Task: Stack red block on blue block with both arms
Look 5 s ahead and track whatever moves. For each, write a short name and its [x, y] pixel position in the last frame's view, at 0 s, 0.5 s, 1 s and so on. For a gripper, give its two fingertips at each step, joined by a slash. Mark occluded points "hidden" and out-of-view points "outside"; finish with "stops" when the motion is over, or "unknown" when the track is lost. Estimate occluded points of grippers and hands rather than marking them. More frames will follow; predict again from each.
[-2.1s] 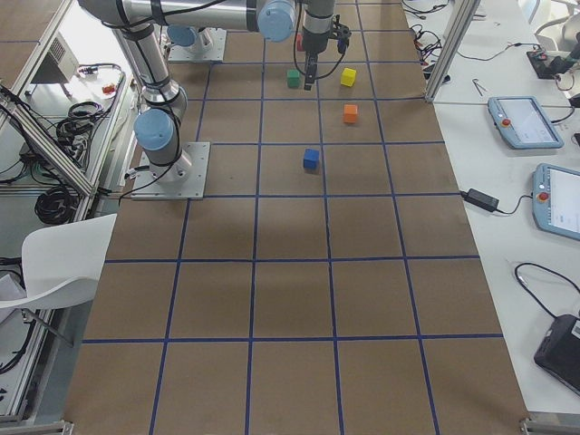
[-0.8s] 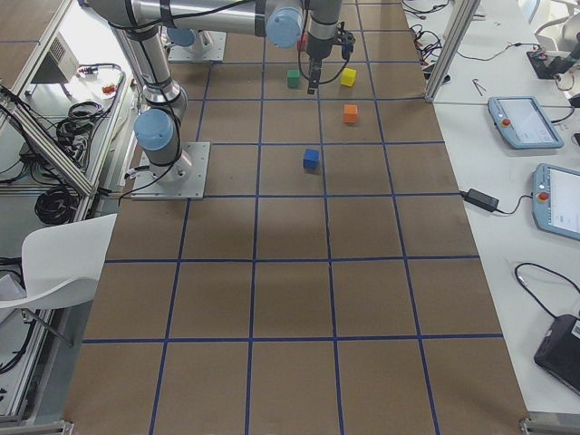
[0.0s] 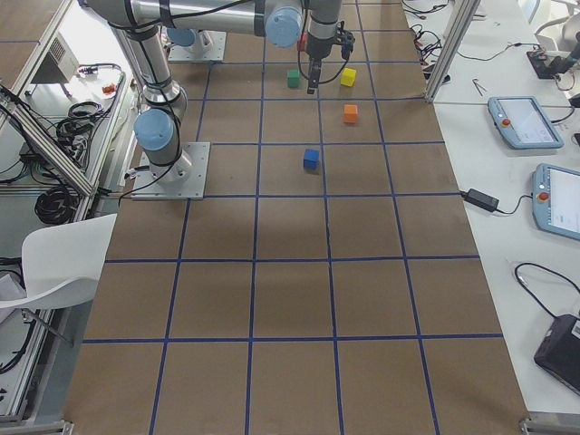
robot's left gripper: outside/[309, 4] outside/[309, 6] outside/[310, 5] outside/[308, 5] [305, 0]/[307, 12] [303, 17]/[304, 29] [302, 23]/[302, 34] [303, 30]/[303, 40] [303, 35]/[303, 44] [308, 34]/[307, 40] [318, 26]/[318, 33]

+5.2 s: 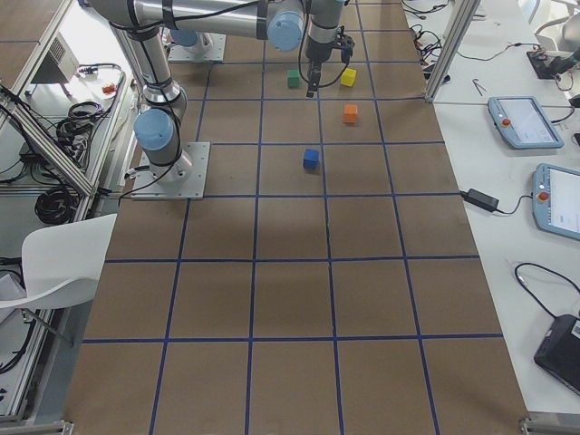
red block: hidden hidden [310, 84] [310, 88] [310, 96] stops
robot's left gripper: [320, 28]/[320, 35] [315, 46]/[316, 53] [312, 69]/[313, 75] [310, 85]/[311, 92] [311, 88]/[312, 95] [311, 78]/[313, 90] [315, 54]/[317, 67] [317, 13]/[318, 27] outside/[317, 2] outside outside

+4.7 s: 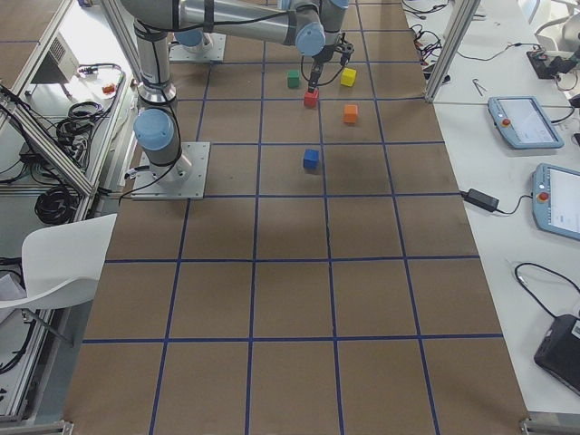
red block: [310, 99] [310, 99] [310, 99] [310, 99] [310, 99] [310, 99] [310, 99] [314, 94] [317, 89] [321, 99] [325, 112]
robot's right gripper: [315, 78]/[311, 93] [319, 81]/[313, 95] [321, 83]/[314, 96] [320, 84]/[312, 97] [318, 87]/[310, 100] [315, 88]/[307, 101] [311, 93]/[305, 102] [311, 92]/[307, 99] [316, 84]/[312, 92] [324, 91]/[321, 100] [327, 106]/[323, 115]

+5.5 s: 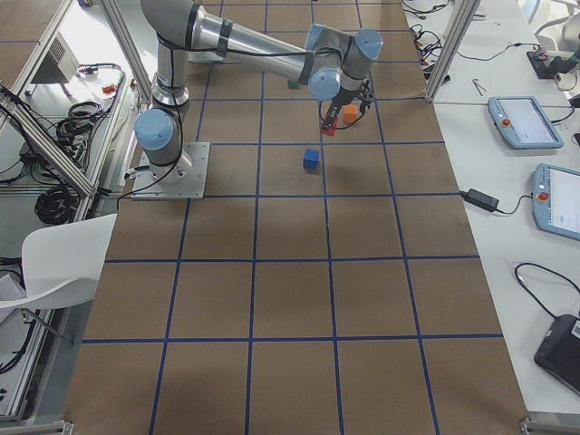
red block: [328, 126] [324, 133] [321, 141] [318, 144] [317, 146] [315, 148] stops
robot's right gripper: [328, 120]/[324, 129] [322, 128]/[318, 138] [319, 135]/[315, 144] [319, 138]/[314, 147] [315, 140]/[311, 149] [314, 142]/[310, 151] [312, 143]/[308, 153] [313, 142]/[308, 154] [317, 137]/[311, 153] [327, 111]/[323, 128] [325, 80]/[321, 97]

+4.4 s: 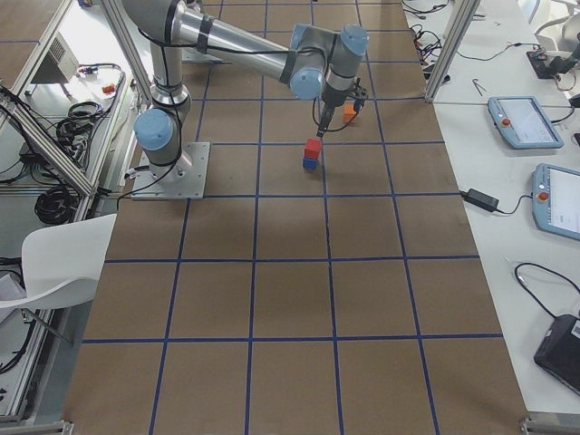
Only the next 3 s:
robot's right gripper: [325, 119]/[320, 136] [326, 85]/[322, 102] [322, 69]/[319, 87] stops

